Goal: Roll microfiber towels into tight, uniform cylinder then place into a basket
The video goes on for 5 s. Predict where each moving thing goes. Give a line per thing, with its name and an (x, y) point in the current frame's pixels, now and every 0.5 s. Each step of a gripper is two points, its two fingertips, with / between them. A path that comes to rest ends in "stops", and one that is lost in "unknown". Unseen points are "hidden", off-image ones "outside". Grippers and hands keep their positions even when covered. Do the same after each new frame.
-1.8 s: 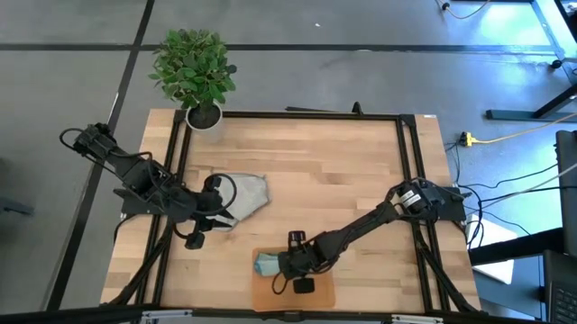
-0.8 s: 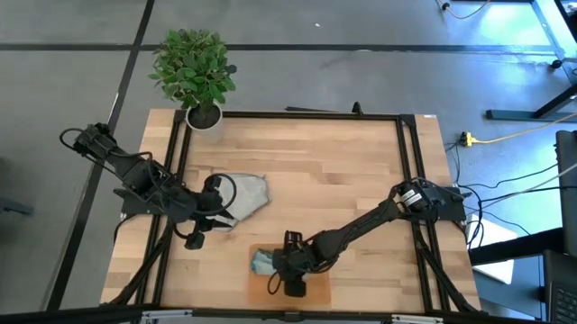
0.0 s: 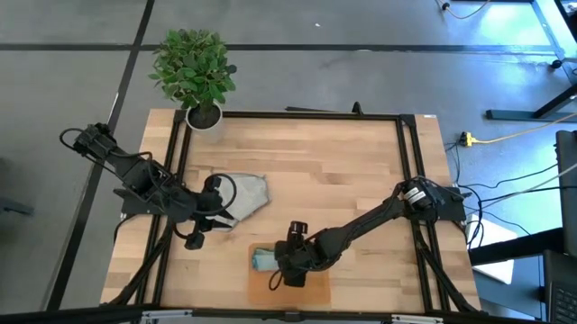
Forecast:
folded teal towel: (281, 261) (281, 262) (281, 262) (280, 259) (277, 255) (274, 250) (272, 247) (273, 248) (278, 254) (280, 259) (281, 261)
shallow orange basket: (289, 274) (289, 274) (289, 274) (288, 270) (285, 265) (282, 260) (280, 256) (282, 257) (286, 263) (288, 270) (288, 272)
robot's right gripper: (283, 259)/(284, 246) (289, 278)/(289, 264) (296, 286)/(296, 273) (299, 282)/(299, 270) (295, 275)/(295, 262) (290, 262)/(291, 250) (292, 266)/(292, 254) (293, 272)/(293, 259) (299, 291)/(298, 279) (298, 304)/(296, 291) (293, 266)/(293, 253)

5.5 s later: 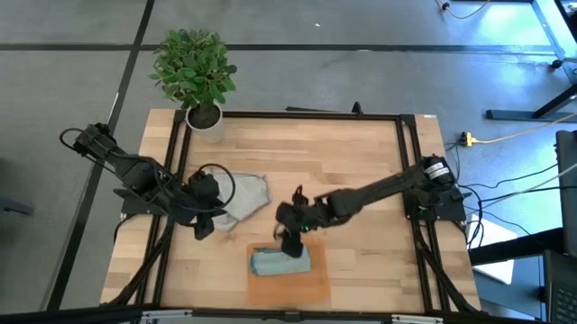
robot's left gripper: (225, 207)/(226, 213) (223, 197)/(225, 202) (225, 186)/(227, 192) (226, 183)/(228, 188) (226, 183)/(229, 188) (227, 183)/(229, 188) (228, 182)/(230, 187) (224, 178)/(228, 182) (218, 167)/(223, 168) (222, 164)/(227, 164) (225, 166)/(230, 167)
robot's right gripper: (277, 235)/(280, 223) (263, 190)/(269, 182) (264, 197)/(269, 189) (268, 198)/(273, 191) (271, 193)/(271, 193) (266, 183)/(266, 183) (270, 173)/(270, 173) (280, 178)/(280, 178) stops

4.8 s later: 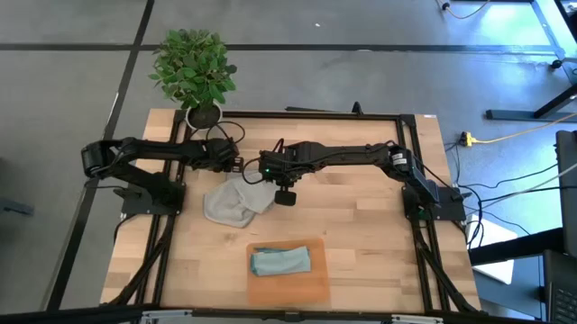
gray microfiber towel: (238, 198) (238, 198) (255, 185) (272, 172) (289, 156) (299, 120) (302, 107) (309, 118) (310, 122) (308, 111) (303, 119)
robot's left gripper: (226, 165)/(230, 165) (226, 167)/(227, 167) (238, 151)/(238, 151) (241, 129)/(241, 129) (243, 111)/(243, 111) (250, 81)/(250, 81) (253, 81)/(253, 81) (263, 99)/(263, 99) (268, 113)/(268, 113) (255, 76)/(255, 76) (258, 88)/(258, 88)
robot's right gripper: (280, 181)/(280, 181) (280, 180)/(280, 180) (293, 173)/(293, 173) (318, 161)/(318, 161) (337, 128)/(337, 128) (343, 88)/(343, 88) (351, 75)/(351, 75) (359, 76)/(359, 76) (357, 79)/(357, 79) (356, 76)/(356, 76) (345, 86)/(345, 86)

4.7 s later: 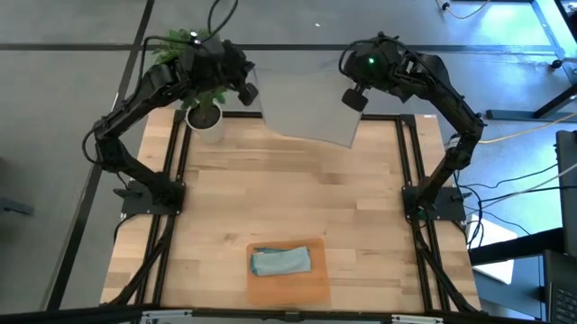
gray microfiber towel: (308, 105) (299, 129) (299, 168) (301, 187) (303, 191) (304, 188) stops
robot's left gripper: (253, 65)/(253, 65) (251, 112)/(251, 112) (253, 157)/(253, 157) (248, 198)/(248, 198) (249, 205)/(249, 205) (253, 176)/(253, 176) (249, 169)/(249, 169) (253, 169)/(253, 169) stops
robot's right gripper: (353, 70)/(353, 70) (342, 108)/(342, 107) (337, 152)/(337, 152) (338, 193)/(338, 193) (340, 202)/(340, 202) (343, 181)/(343, 181) (336, 170)/(336, 170) (334, 163)/(334, 163) (332, 159)/(335, 151) (334, 170)/(339, 162) (339, 170)/(345, 163)

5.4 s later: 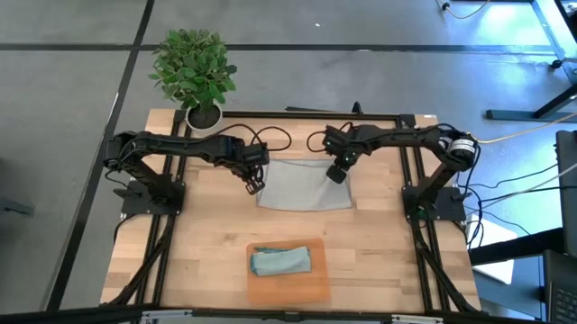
robot's left gripper: (253, 173)/(253, 173) (258, 168)/(258, 168) (256, 163)/(258, 165) (259, 161)/(260, 163) (266, 176)/(267, 178) (262, 182)/(263, 184) (265, 203)/(265, 205) (263, 175)/(264, 177) (255, 183)/(256, 185) (264, 199)/(265, 201) (271, 192)/(271, 195)
robot's right gripper: (340, 166)/(340, 165) (341, 162)/(342, 161) (340, 162)/(345, 158) (333, 163)/(338, 158) (332, 205)/(337, 200) (342, 202)/(347, 197) (334, 176)/(339, 171) (329, 176)/(334, 172) (329, 178)/(334, 174) (328, 161)/(333, 157) (323, 156)/(327, 151)

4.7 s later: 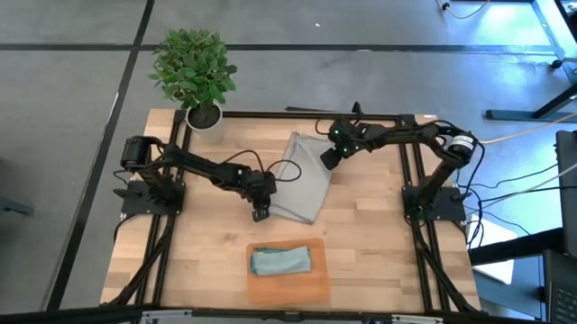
gray microfiber towel: (302, 177) (302, 177) (302, 177) (301, 177) (298, 173) (298, 173) (298, 173) (296, 173) (293, 171) (290, 162) (288, 155)
robot's left gripper: (269, 201)/(270, 203) (269, 182)/(270, 184) (269, 191)/(270, 193) (272, 202)/(272, 205) (270, 195)/(271, 198) (271, 189)/(272, 192) (271, 189)/(272, 192) (271, 189)/(272, 192) (264, 192)/(265, 195) (263, 202)/(263, 204) (263, 202)/(263, 204)
robot's right gripper: (328, 158)/(333, 154) (321, 169)/(324, 164) (321, 195)/(323, 189) (322, 185)/(325, 180) (326, 180)/(327, 173) (329, 199)/(326, 191) (330, 205)/(325, 198) (323, 200)/(321, 197) (316, 195)/(316, 195) (307, 161)/(307, 161) (304, 130)/(304, 130)

